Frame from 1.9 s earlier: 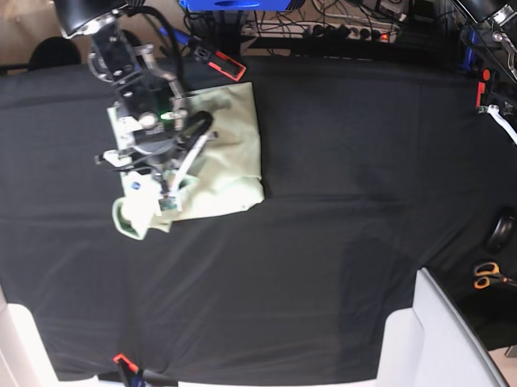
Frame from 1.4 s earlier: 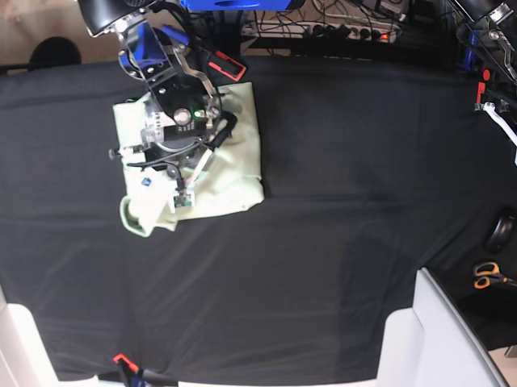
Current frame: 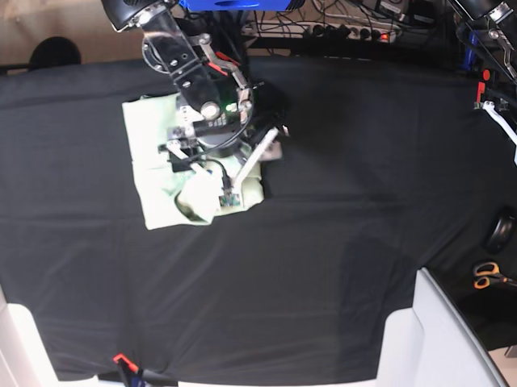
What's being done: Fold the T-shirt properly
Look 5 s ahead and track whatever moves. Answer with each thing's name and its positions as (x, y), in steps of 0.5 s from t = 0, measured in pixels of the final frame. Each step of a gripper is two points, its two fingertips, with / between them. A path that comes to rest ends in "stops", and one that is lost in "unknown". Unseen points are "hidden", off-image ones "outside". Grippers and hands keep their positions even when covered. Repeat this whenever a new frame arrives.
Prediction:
robot's left gripper: (506, 130)/(506, 130) (507, 130)/(507, 130) outside (508, 121)/(508, 121) (509, 121)/(508, 121) (470, 132)/(446, 127) (386, 146)/(350, 136) (312, 154)/(280, 140) (276, 146)/(248, 131) (248, 143)/(219, 126) (222, 137)/(202, 127)
robot's right gripper: (252, 154)/(206, 159) (248, 198)/(194, 201) (216, 156)/(216, 156) (238, 130)/(229, 131) (257, 118)/(217, 127) (263, 141)/(215, 147) (180, 195)/(132, 192) (147, 195)/(101, 196) (152, 186)/(107, 188) (153, 181)/(108, 183) (152, 174)/(107, 176)

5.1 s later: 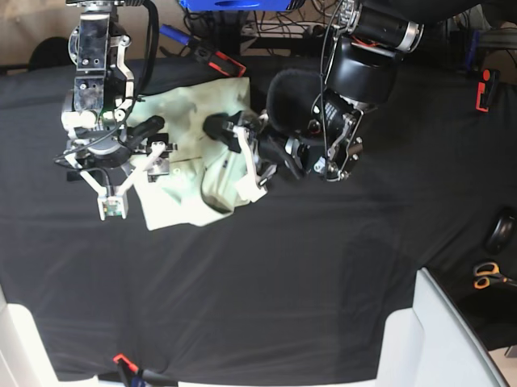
pale green T-shirt: (192, 153) (241, 184) (276, 200) (249, 220) (232, 221) (217, 212) (217, 205) (225, 202) (227, 204) (232, 208) (230, 209)
robot's left gripper: (219, 127)/(210, 122) (271, 162)/(268, 160) (316, 196)/(312, 192) (286, 242)/(285, 237) (257, 230)/(257, 225) (252, 217)/(252, 212) (246, 205)/(247, 200) (266, 212)/(267, 206) (266, 234)/(270, 210) (288, 279)/(288, 231) (312, 333)/(298, 294)
robot's right gripper: (152, 174)/(107, 176) (151, 175)/(107, 177) (151, 181)/(106, 183) (151, 180)/(106, 182) (151, 179)/(106, 181) (150, 186)/(105, 188) (129, 193)/(85, 191) stops

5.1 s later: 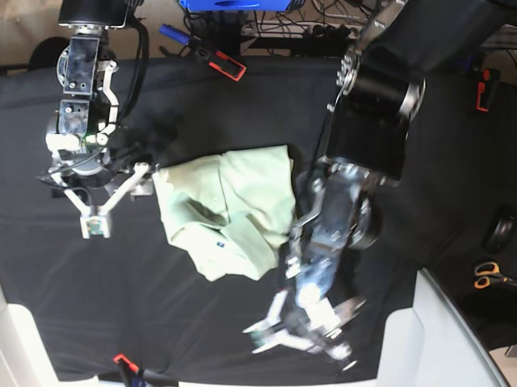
robot's left gripper: (323, 319)/(317, 306) (479, 212)/(478, 212) (497, 147)/(497, 147) (508, 137)/(508, 137) (507, 138)/(507, 138) (504, 136)/(503, 136) (504, 136)/(503, 136) (504, 136)/(503, 136) (503, 135)/(503, 135) (497, 131)/(496, 130) (498, 131)/(498, 131)
robot's right gripper: (136, 193)/(92, 193) (168, 235)/(124, 247) (178, 248)/(137, 260) (187, 232)/(157, 241) (170, 241)/(170, 241) (180, 229)/(156, 236) (181, 221)/(162, 227) (172, 226)/(172, 226) (150, 235)/(149, 235) (196, 240)/(157, 237) (192, 232)/(159, 224)

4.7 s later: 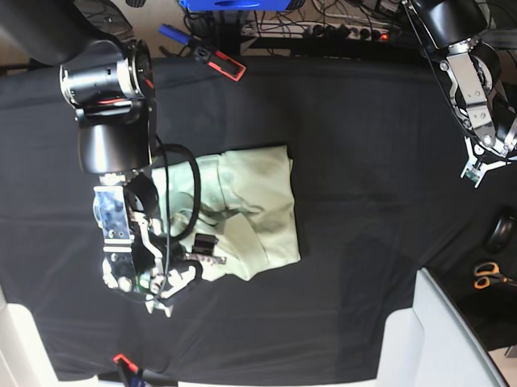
robot's left gripper: (497, 131)/(496, 131) (497, 131)/(497, 131) (498, 130)/(497, 130) (498, 130)/(497, 130) (497, 129)/(497, 129) (497, 129)/(497, 129) (496, 129)/(496, 129) (496, 129)/(496, 129) (496, 129)/(496, 129) (496, 129)/(496, 129) (475, 138)/(475, 138)
robot's right gripper: (200, 243)/(166, 237) (189, 221)/(159, 214) (174, 215)/(173, 215) (176, 233)/(174, 232) (187, 243)/(186, 243) (193, 261)/(192, 261) (195, 276)/(193, 276) (197, 274)/(196, 274) (208, 277)/(207, 278) (221, 302)/(192, 304) (188, 254)/(187, 254)

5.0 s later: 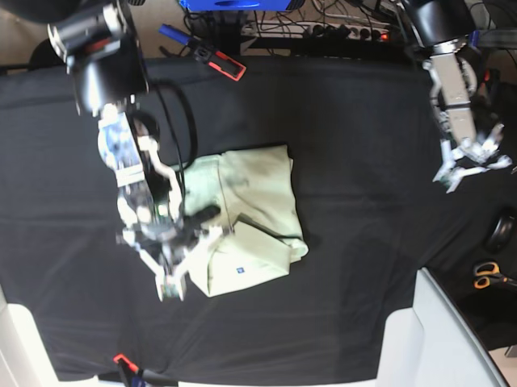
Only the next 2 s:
robot's left gripper: (475, 138)/(475, 138) (419, 166)/(419, 166) (415, 187)/(414, 187) (388, 74)/(388, 73) outside
robot's right gripper: (188, 254)/(187, 254) (189, 204)/(188, 204) (87, 216)/(87, 216) (85, 81)/(85, 81) outside

